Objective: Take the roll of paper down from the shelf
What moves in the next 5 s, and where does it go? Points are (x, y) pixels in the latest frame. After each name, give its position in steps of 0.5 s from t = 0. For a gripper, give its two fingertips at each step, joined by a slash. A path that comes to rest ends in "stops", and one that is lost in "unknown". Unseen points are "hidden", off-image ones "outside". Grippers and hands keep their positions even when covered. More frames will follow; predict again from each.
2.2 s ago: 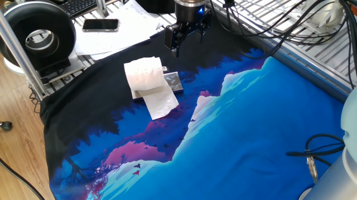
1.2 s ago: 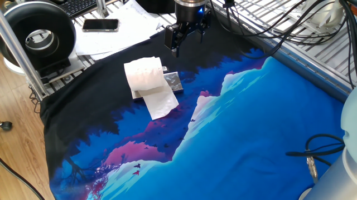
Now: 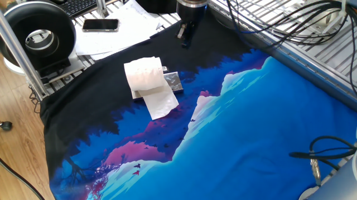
gripper: (183, 50)/(188, 44) (174, 56)/(175, 36) (169, 61)/(164, 41) (167, 64)/(161, 45) (163, 64)/(157, 44) (160, 60)/(154, 40) (158, 64)/(151, 44) (161, 67)/(152, 48) (155, 74)/(147, 55) (154, 67)/(145, 49) (154, 70)/(146, 53)

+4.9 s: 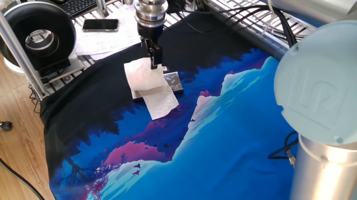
white paper roll: (148, 81) (148, 81) (147, 80) (146, 79) (146, 80) (146, 82) (148, 81) (155, 79) (162, 79) (171, 76) (183, 71)
gripper: (153, 68)/(145, 51) (156, 73)/(148, 57) (156, 74)/(148, 56) (155, 74)/(147, 56) (155, 78)/(147, 60) (153, 78)/(148, 65) (156, 75)/(151, 63) (162, 75)/(156, 62) (171, 74)/(163, 61) (182, 70)/(172, 56) (191, 64)/(180, 50)

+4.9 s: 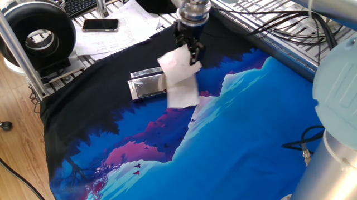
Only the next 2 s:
white paper roll: (180, 71) (196, 68) stops
gripper: (190, 64)/(179, 51) (199, 61)/(185, 45) (198, 60)/(189, 50) (193, 52)/(190, 47) (181, 34)/(181, 34)

